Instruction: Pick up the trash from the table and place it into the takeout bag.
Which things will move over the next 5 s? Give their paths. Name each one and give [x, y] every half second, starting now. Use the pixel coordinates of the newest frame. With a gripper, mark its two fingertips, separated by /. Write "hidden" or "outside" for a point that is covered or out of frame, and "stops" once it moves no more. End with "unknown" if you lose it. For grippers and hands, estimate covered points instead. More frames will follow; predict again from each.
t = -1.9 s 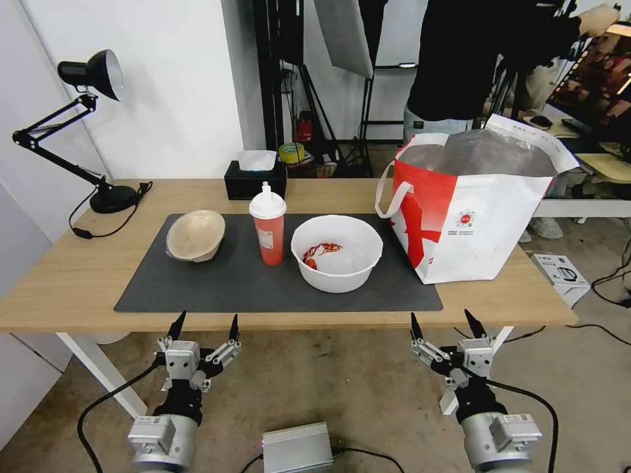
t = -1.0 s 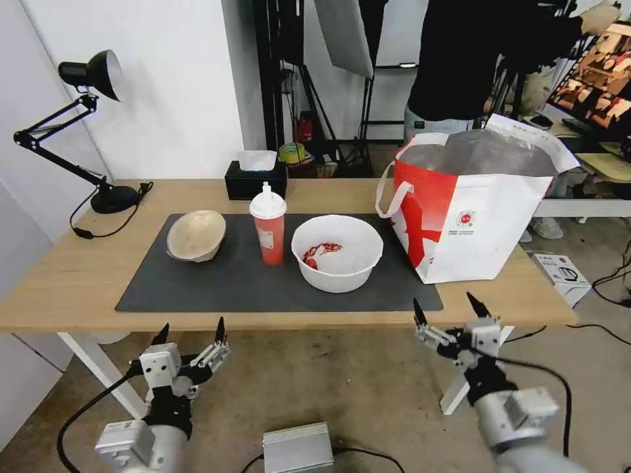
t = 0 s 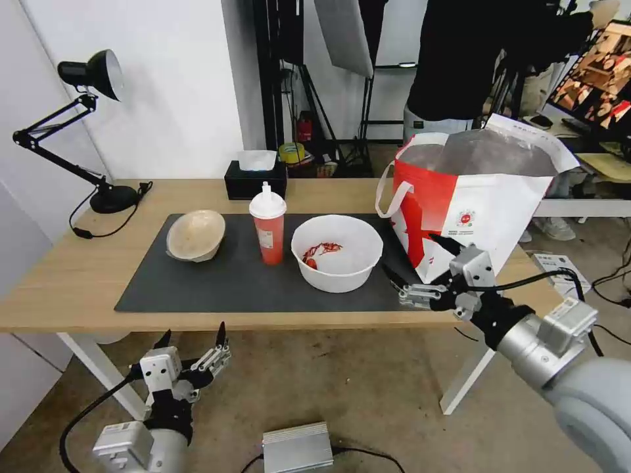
robot's right gripper: [430, 233]/[382, 265] [402, 207]/[363, 253] [356, 213]/[331, 262] [325, 214]/[307, 261] [321, 234]/[309, 279] [336, 243]/[325, 286] [349, 242]/[340, 282] [348, 244]/[340, 283] [344, 248]/[337, 287] [342, 252]/[337, 291] [341, 259]/[336, 289]

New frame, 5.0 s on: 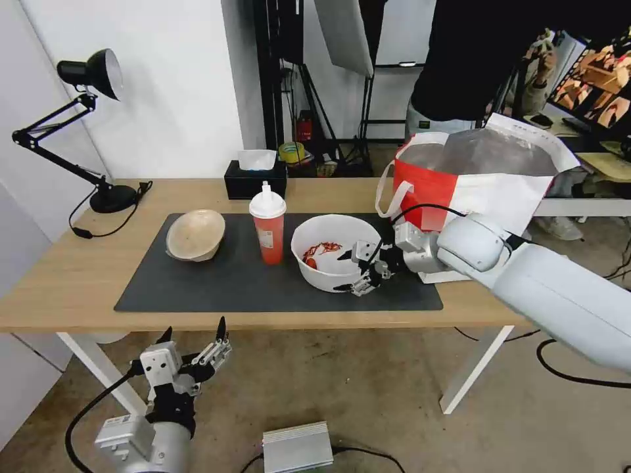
white plastic bowl with food scraps: [336, 253] [342, 250] [345, 249] [344, 249] [342, 249] [346, 239] [349, 229] [354, 209] [359, 188] [364, 167] [373, 151]
robot's right gripper: [341, 259]/[336, 289] [335, 272]/[334, 280] [335, 275]/[335, 275] [332, 270]/[332, 270] [331, 275]/[331, 275] [336, 267]/[336, 267] [339, 260]/[339, 260] [345, 237]/[345, 237] [350, 215]/[350, 215] [355, 191]/[355, 191] [365, 175]/[365, 175]

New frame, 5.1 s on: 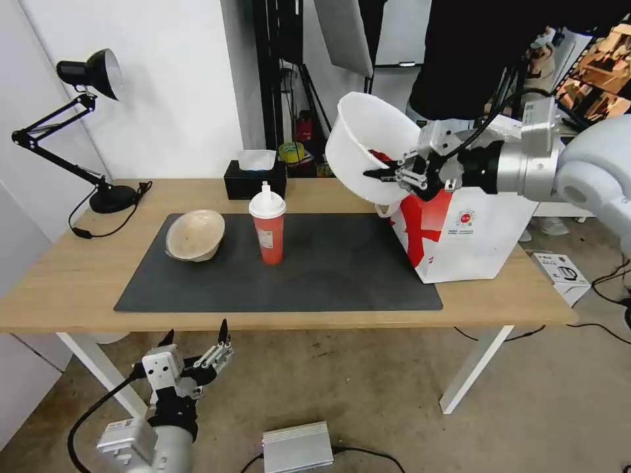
white plastic bowl with food scraps: [376, 148] [388, 128] [400, 115] [416, 115] [431, 115] [447, 115] [454, 122] [446, 139] [441, 158] hidden hidden
robot's right gripper: [368, 171]/[368, 171] [380, 148]/[380, 149] [390, 130]/[390, 131] [398, 124]/[398, 124] [417, 117]/[417, 117] [437, 115]/[437, 115] [442, 120]/[442, 120] [435, 136]/[435, 136] [431, 153]/[431, 153] [437, 146]/[425, 153] [450, 143]/[421, 159]

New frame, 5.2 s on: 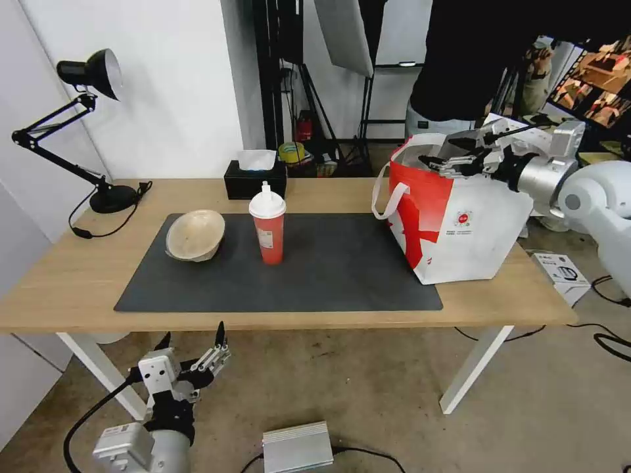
robot's right gripper: [451, 140]/[421, 157] [457, 124]/[423, 144] [462, 102]/[416, 120] [457, 127]/[407, 148] [462, 158]/[407, 171] [463, 195]/[406, 205] [466, 230]/[408, 236] [467, 265]/[408, 268] [455, 292]/[396, 296] [460, 304]/[400, 308] [462, 313]/[403, 320]

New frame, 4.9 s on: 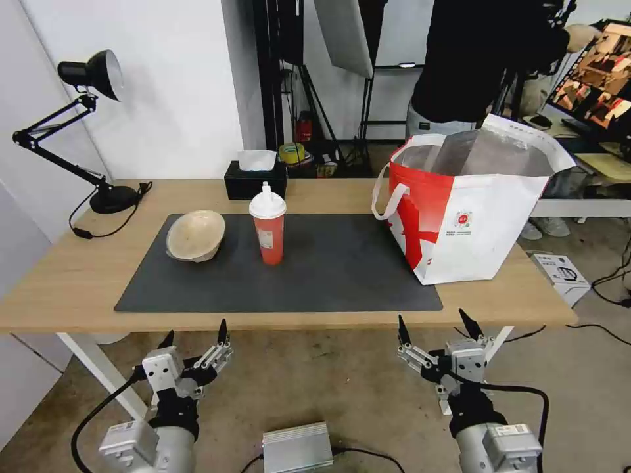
robot's right gripper: [461, 311]/[402, 318] [463, 322]/[404, 328] [464, 324]/[404, 330] [454, 307]/[394, 314] [418, 275]/[358, 296] [382, 260]/[331, 292] [377, 241]/[328, 277] [372, 248]/[327, 284] [374, 245]/[331, 277] [375, 234]/[333, 265] [364, 233]/[326, 260]

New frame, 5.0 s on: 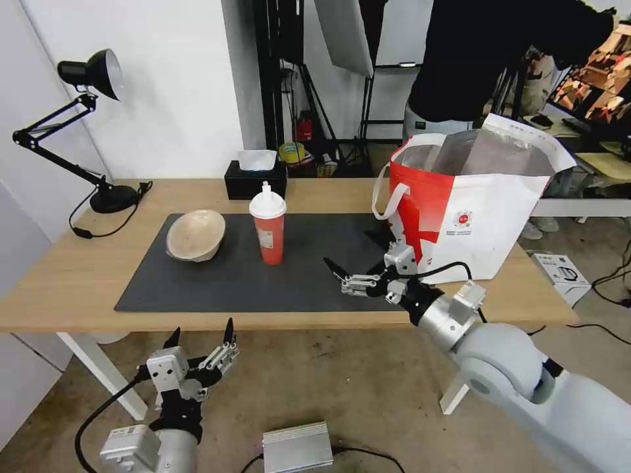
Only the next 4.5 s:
robot's right gripper: [364, 233]/[326, 260] [352, 235]/[316, 260] [345, 223]/[311, 247] [332, 215]/[298, 238] [318, 221]/[285, 243] [307, 217]/[275, 238] [292, 215]/[261, 236] [285, 217]/[254, 238] [289, 216]/[258, 236] [292, 214]/[261, 232]

